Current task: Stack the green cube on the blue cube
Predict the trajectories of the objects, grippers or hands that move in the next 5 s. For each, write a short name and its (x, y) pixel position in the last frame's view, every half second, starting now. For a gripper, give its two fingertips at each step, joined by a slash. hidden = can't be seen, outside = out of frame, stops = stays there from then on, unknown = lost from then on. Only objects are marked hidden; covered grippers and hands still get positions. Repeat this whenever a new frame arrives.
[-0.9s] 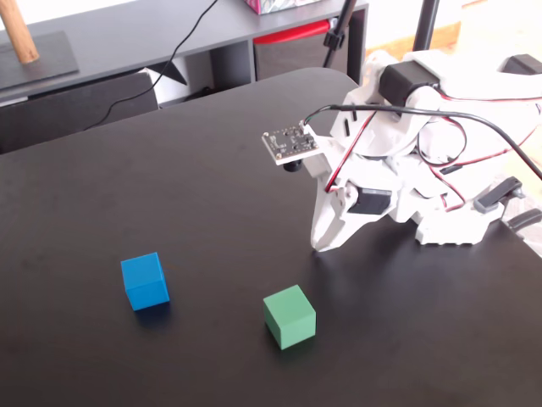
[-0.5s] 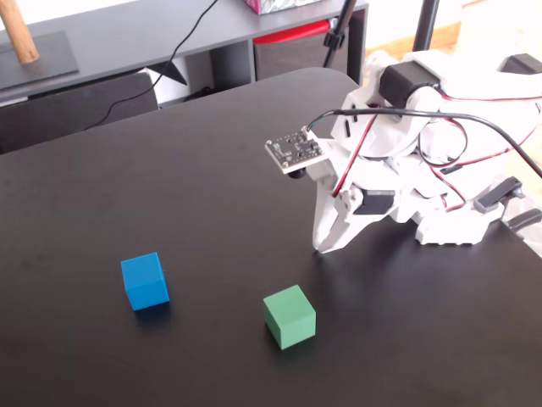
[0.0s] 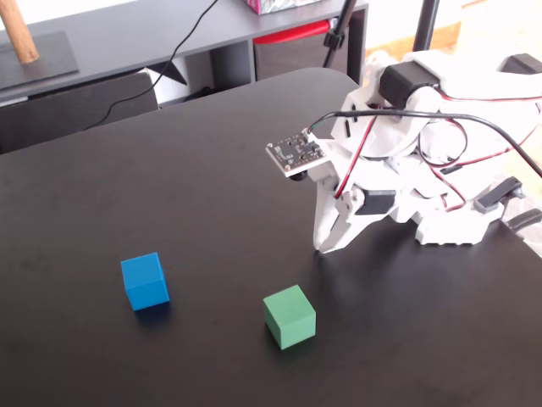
green cube: (290, 316) (290, 316) (290, 316) (290, 316) (290, 316) (290, 316) (290, 315) (291, 311) (257, 275) (171, 245) (138, 245)
gripper: (323, 247)/(323, 247) (333, 233)/(333, 233) (313, 236)/(313, 236) (293, 260)/(329, 316) (265, 279)/(302, 340) (267, 296)/(302, 357) (277, 310)/(298, 346) (281, 314)/(291, 332) (250, 271)/(258, 289) (149, 240)/(151, 258) (136, 249)/(136, 267)

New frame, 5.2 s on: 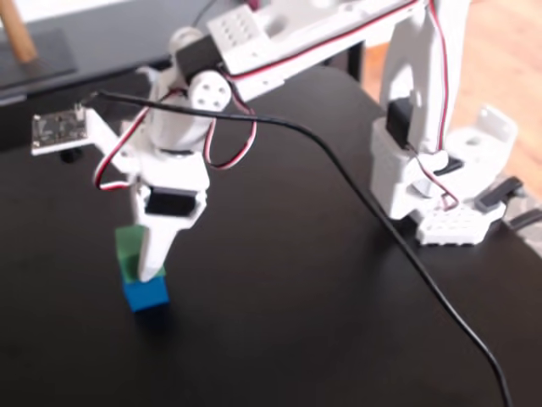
gripper: (140, 258)/(140, 276) (134, 264)/(135, 283) (132, 262)/(134, 290) (125, 258)/(128, 310) (127, 223)/(129, 273) (201, 174)/(207, 188) (292, 184)/(292, 184) (321, 215)/(321, 215) (309, 245)/(309, 245) (321, 248)/(321, 248) (323, 248)/(323, 248)

